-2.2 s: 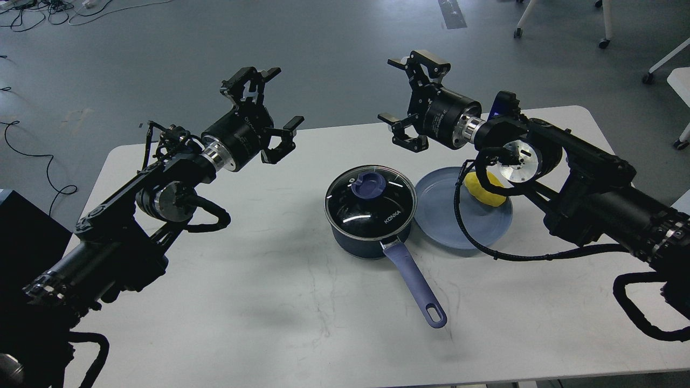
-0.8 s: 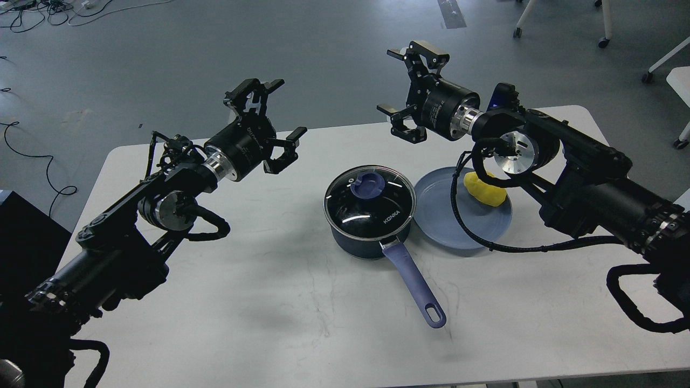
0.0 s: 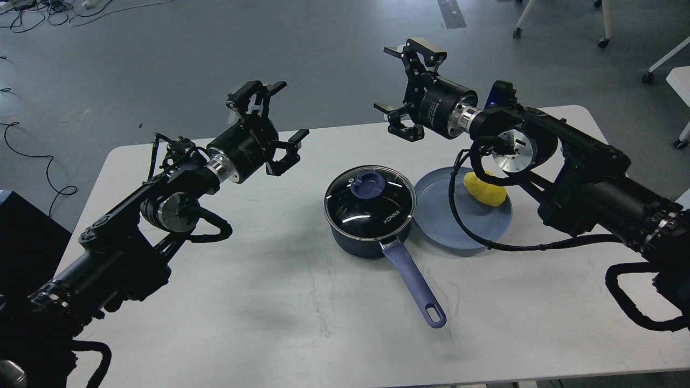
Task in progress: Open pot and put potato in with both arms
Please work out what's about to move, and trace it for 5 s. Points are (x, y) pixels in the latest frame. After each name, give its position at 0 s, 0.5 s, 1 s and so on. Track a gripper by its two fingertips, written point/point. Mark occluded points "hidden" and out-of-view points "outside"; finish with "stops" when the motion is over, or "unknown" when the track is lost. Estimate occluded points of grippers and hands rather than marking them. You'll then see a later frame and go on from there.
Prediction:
robot's left gripper: (283, 82)/(306, 126) (278, 78)/(301, 121) (291, 59)/(287, 96) (392, 124)/(359, 100) (422, 178)/(394, 148) (402, 188)/(375, 159) (400, 210)/(375, 180) (392, 199)/(366, 170) (392, 200)/(367, 170) (389, 196)/(371, 176) (387, 204)/(371, 184)
robot's right gripper: (383, 49)/(373, 101) (380, 48)/(370, 100) (391, 46)/(379, 97) (454, 20)/(430, 71) (496, 28)/(468, 76) (503, 33)/(475, 80) (503, 30)/(475, 78) (506, 30)/(478, 77) (511, 29)/(483, 76) stops

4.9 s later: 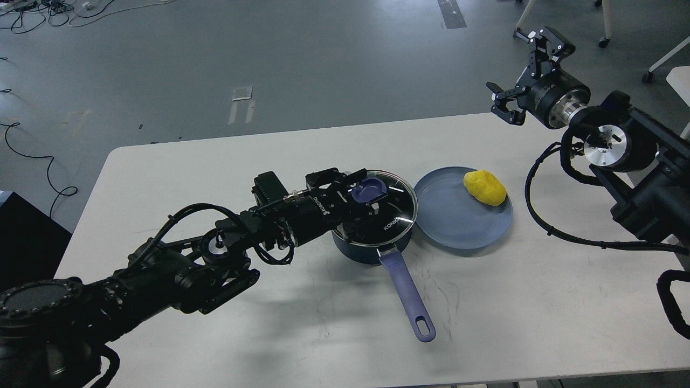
glass lid with blue knob: (372, 208) (373, 207) (371, 193) (370, 176) (334, 174) (255, 202) (242, 228) (245, 242) stops
robot's left gripper: (387, 204)/(370, 185) (387, 196)/(377, 185) (383, 175)/(379, 171) (393, 166)/(389, 161) (330, 139)/(326, 134) (251, 178)/(245, 174) (252, 219)/(244, 215) (257, 230)/(227, 215) (240, 159)/(208, 156) (203, 36)/(213, 77) (238, 60)/(264, 103)
robot's right gripper: (516, 32)/(487, 79) (516, 31)/(487, 78) (513, 19)/(484, 68) (513, 20)/(485, 68) (513, 22)/(485, 70) (509, 26)/(483, 74) (512, 22)/(487, 71) (513, 22)/(487, 70) (512, 14)/(486, 64) (488, 32)/(470, 81) (467, 57)/(501, 68)

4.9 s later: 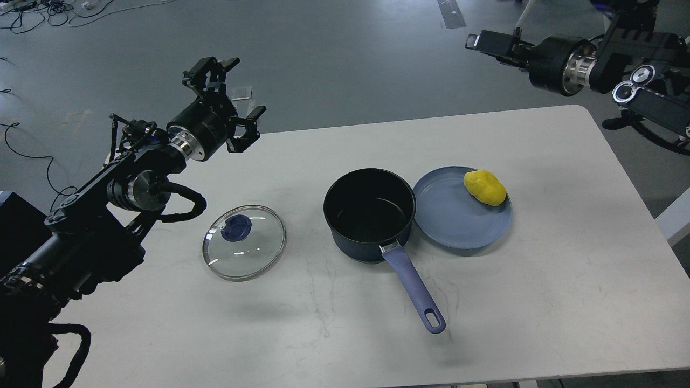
yellow potato: (485, 188) (485, 188) (483, 188) (479, 189) (474, 191) (468, 184) (453, 151) (424, 94) (381, 145) (363, 190) (369, 215)
robot's right gripper: (465, 42)/(496, 59) (482, 150)/(517, 147) (467, 179)/(501, 175) (456, 187)/(489, 183) (457, 191)/(482, 188) (462, 190)/(473, 188) (452, 149)/(462, 147) (411, 95)/(422, 92) (375, 146)/(385, 142) (348, 198)/(381, 185) (337, 132)/(370, 143)

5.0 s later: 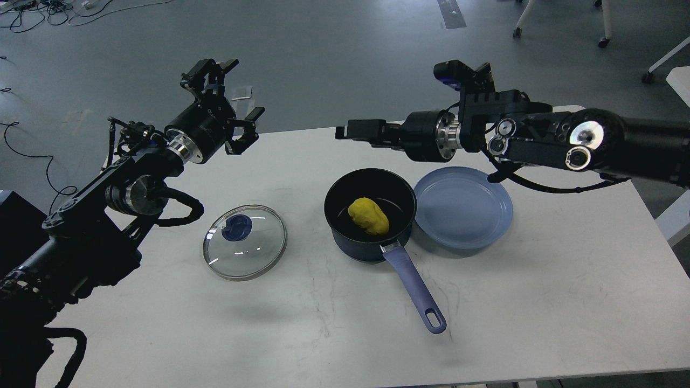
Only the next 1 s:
yellow potato: (369, 216) (354, 222) (357, 218)
robot's right gripper: (338, 127)/(371, 140) (427, 7)/(414, 62) (411, 38)/(395, 89)

